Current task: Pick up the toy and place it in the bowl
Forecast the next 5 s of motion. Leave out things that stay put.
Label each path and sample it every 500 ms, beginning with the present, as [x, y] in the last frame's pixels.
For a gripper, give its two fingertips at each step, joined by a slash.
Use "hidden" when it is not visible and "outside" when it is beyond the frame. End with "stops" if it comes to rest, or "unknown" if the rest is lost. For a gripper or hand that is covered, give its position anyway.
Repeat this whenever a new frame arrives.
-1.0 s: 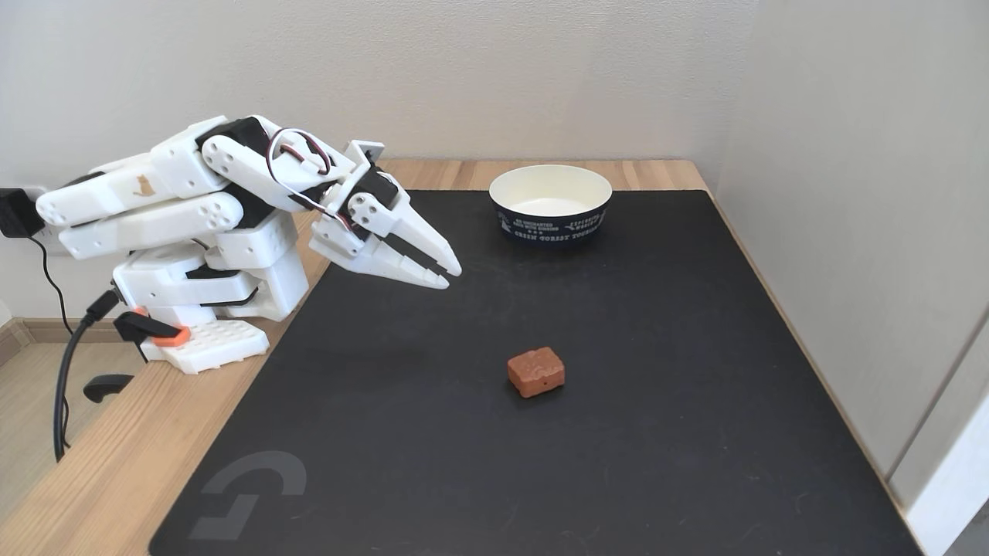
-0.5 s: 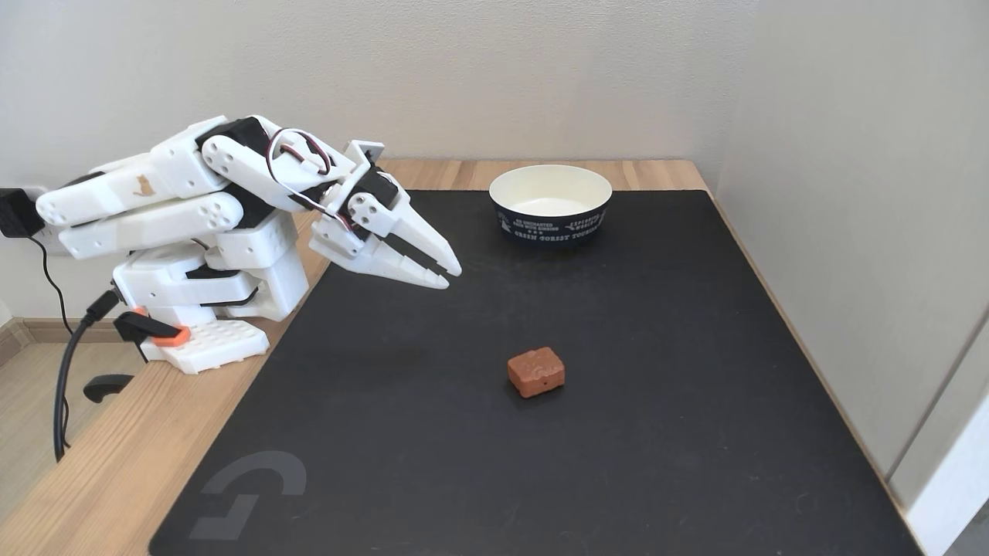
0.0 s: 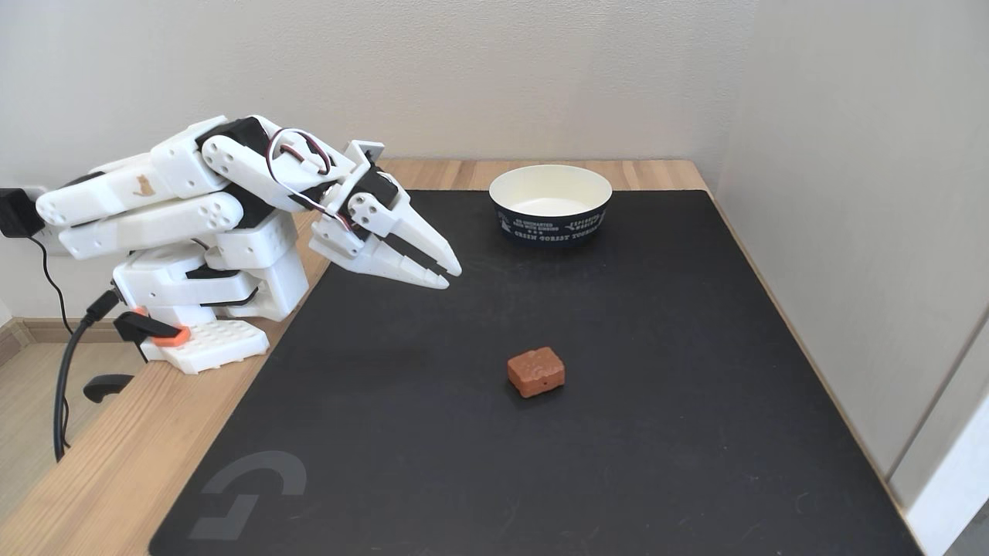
brown toy block: [536, 372] [536, 372] [536, 372] [536, 372] [536, 372] [536, 372] [536, 372] [536, 372] [529, 368] [610, 205] [533, 124]
gripper: [454, 273]/[454, 274] [454, 273]/[454, 274] [454, 274]/[453, 275] [456, 277]/[448, 296] [455, 276]/[436, 318] [458, 229]/[428, 280] [517, 304]/[459, 343] [523, 368]/[460, 394] [522, 381]/[514, 384] [618, 200]/[613, 206] [537, 117]/[537, 123]

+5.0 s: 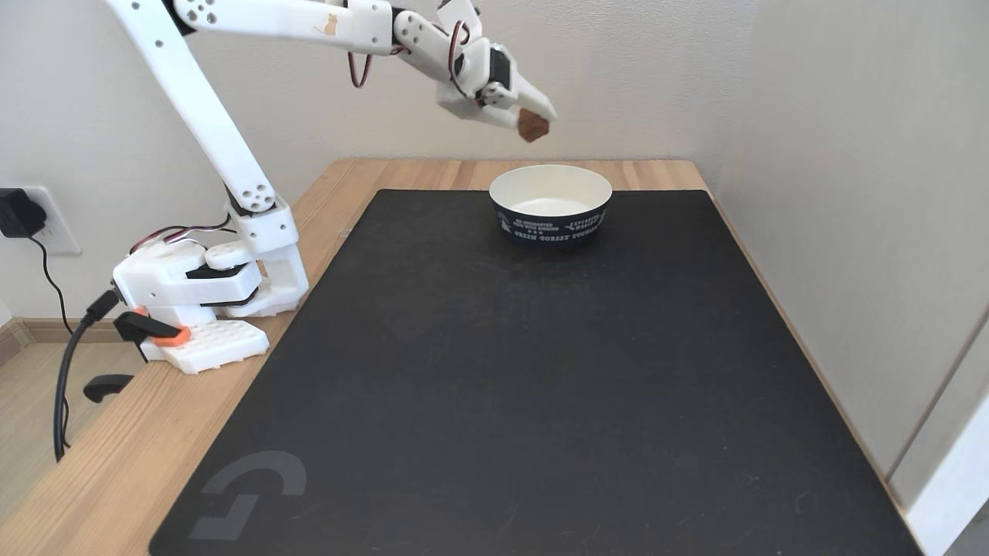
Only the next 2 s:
brown toy block: [533, 124] [547, 204] [557, 206] [566, 207] [572, 208]
gripper: [537, 117]/[537, 123] [513, 175]/[508, 195] [547, 166]/[542, 188] [499, 235]/[499, 236] [469, 251]/[468, 252]

